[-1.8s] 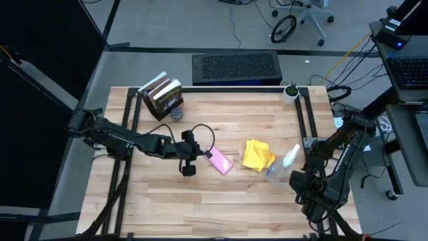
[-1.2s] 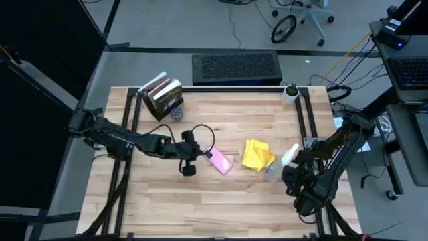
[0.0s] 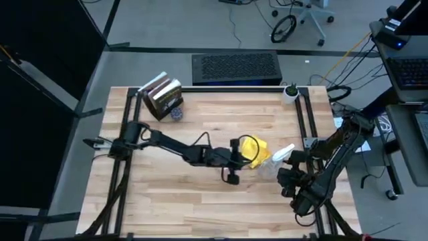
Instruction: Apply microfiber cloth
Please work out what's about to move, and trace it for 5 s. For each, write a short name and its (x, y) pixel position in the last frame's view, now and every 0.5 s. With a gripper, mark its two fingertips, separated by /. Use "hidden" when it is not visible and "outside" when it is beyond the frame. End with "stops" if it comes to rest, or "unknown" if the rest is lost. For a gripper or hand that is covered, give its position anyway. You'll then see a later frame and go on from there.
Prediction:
clear spray bottle: (272, 165) (271, 167) (263, 168) stops
left gripper: (251, 163)/(251, 160) (260, 173)/(261, 171) (260, 179)/(261, 176) (257, 175)/(258, 172) (254, 171)/(255, 168) (244, 166)/(244, 163) (221, 159)/(221, 156) (208, 156)/(209, 153) (202, 157)/(203, 154) (202, 164)/(204, 156) (205, 167)/(210, 156)
right gripper: (276, 178)/(283, 161) (276, 178)/(281, 161) (272, 177)/(277, 159) (271, 182)/(275, 166) (270, 188)/(273, 173) (271, 189)/(274, 174) (274, 182)/(278, 168) (264, 172)/(267, 158) (244, 139)/(248, 127) (229, 131)/(232, 119) (222, 140)/(226, 128)

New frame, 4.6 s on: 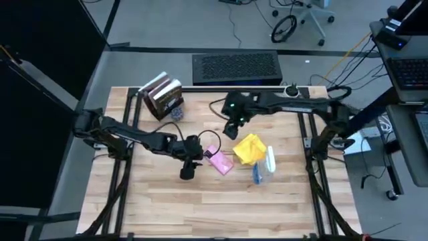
pink smartphone: (219, 160) (219, 160) (221, 160) (224, 160) (225, 159) (224, 159) (225, 157) (224, 147) (224, 127) (227, 119) (227, 116)
left gripper: (202, 165)/(204, 157) (205, 167)/(211, 155) (210, 165)/(215, 155) (214, 163)/(219, 155) (215, 164)/(220, 155) (212, 165)/(216, 155) (217, 161)/(217, 153) (219, 155)/(218, 147) (223, 144)/(220, 136) (227, 137)/(226, 129) (229, 131)/(227, 122)
right gripper: (226, 131)/(229, 119) (221, 142)/(225, 130) (222, 153)/(227, 142) (221, 157)/(228, 146) (220, 157)/(227, 147) (219, 157)/(227, 147) (220, 158)/(227, 150) (220, 150)/(224, 145) (219, 130)/(222, 127) (219, 124)/(222, 120) (219, 121)/(222, 117)

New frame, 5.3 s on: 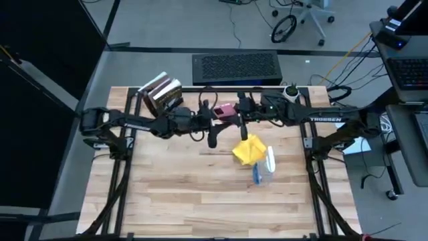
pink smartphone: (226, 112) (225, 110) (225, 111) (225, 114) (225, 114) (225, 113) (225, 109) (225, 109) (225, 109) (228, 110) (237, 112)
left gripper: (233, 123)/(227, 114) (234, 118)/(230, 112) (236, 116)/(233, 112) (237, 119)/(233, 115) (237, 120)/(233, 116) (237, 120)/(233, 116) (235, 116)/(232, 112) (235, 116)/(232, 112) (236, 116)/(232, 112) (239, 117)/(236, 113) (246, 120)/(243, 116)
right gripper: (219, 119)/(221, 115) (228, 117)/(231, 108) (250, 119)/(252, 107) (275, 134)/(275, 120) (277, 155)/(273, 141) (276, 160)/(271, 145) (280, 163)/(272, 148) (281, 166)/(272, 150) (281, 167)/(271, 148) (276, 166)/(269, 146) (272, 168)/(265, 147)

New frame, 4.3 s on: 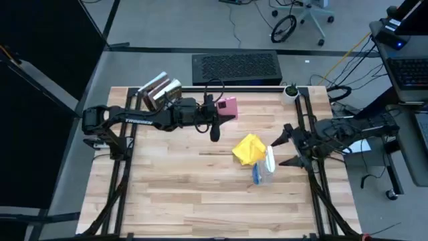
pink smartphone: (225, 109) (233, 111) (242, 114) (250, 116) (254, 119) (257, 123) (258, 123) (256, 119) (256, 118) (256, 118) (250, 128)
left gripper: (236, 116)/(233, 112) (243, 119)/(240, 115) (250, 121)/(247, 117) (257, 124)/(255, 120) (261, 127)/(258, 123) (264, 131)/(262, 127) (265, 131)/(263, 127) (261, 126)/(259, 122) (260, 125)/(258, 120) (260, 125)/(258, 121) (250, 134)/(250, 129)
right gripper: (278, 165)/(270, 145) (274, 167)/(267, 147) (269, 170)/(263, 148) (265, 172)/(260, 149) (265, 171)/(261, 151) (265, 169)/(261, 153) (266, 169)/(262, 153) (268, 168)/(264, 150) (266, 164)/(264, 147) (267, 167)/(266, 150) (270, 169)/(273, 153)

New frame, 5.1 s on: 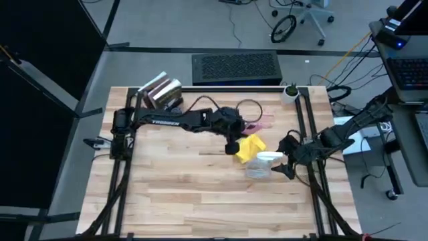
pink smartphone: (249, 130) (249, 145) (249, 156) (243, 146) (226, 155) (223, 162) (224, 167) (224, 171) (223, 174) stops
left gripper: (248, 136)/(248, 131) (249, 152)/(249, 146) (249, 162)/(249, 157) (240, 152)/(241, 147) (224, 161)/(228, 156) (222, 167)/(226, 161) (224, 174)/(227, 160) (220, 178)/(224, 161) (211, 179)/(216, 162) (212, 179)/(217, 165) (216, 179)/(220, 167)
right gripper: (271, 169)/(274, 153) (270, 165)/(275, 151) (271, 161)/(277, 147) (278, 151)/(286, 136) (272, 135)/(281, 118) (267, 128)/(276, 110) (265, 129)/(274, 111) (264, 131)/(273, 112) (263, 132)/(272, 112) stops

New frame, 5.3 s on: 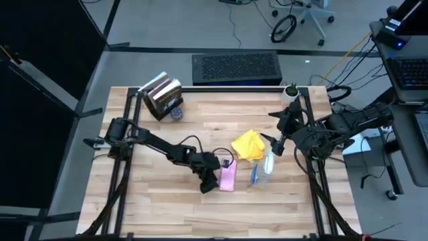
yellow microfiber cloth: (248, 145) (248, 145) (248, 145) (248, 145) (248, 145) (248, 145) (248, 145) (248, 145) (248, 146) (245, 147) (243, 161)
clear spray bottle: (263, 169) (263, 169) (263, 169) (263, 169) (263, 169) (263, 169) (263, 169) (263, 169) (263, 169) (263, 170) (267, 179)
left gripper: (219, 180)/(221, 167) (229, 159)/(229, 151) (230, 163)/(230, 155) (228, 167)/(230, 160) (227, 168)/(229, 162) stops
right gripper: (259, 134)/(268, 114) (241, 129)/(249, 114) (233, 129)/(240, 118) (234, 141)/(241, 129) (235, 150)/(243, 138) (235, 154)/(243, 141) (239, 144)/(245, 133) (244, 149)/(249, 137) (241, 156)/(245, 143) (239, 154)/(241, 148) (242, 167)/(244, 163)

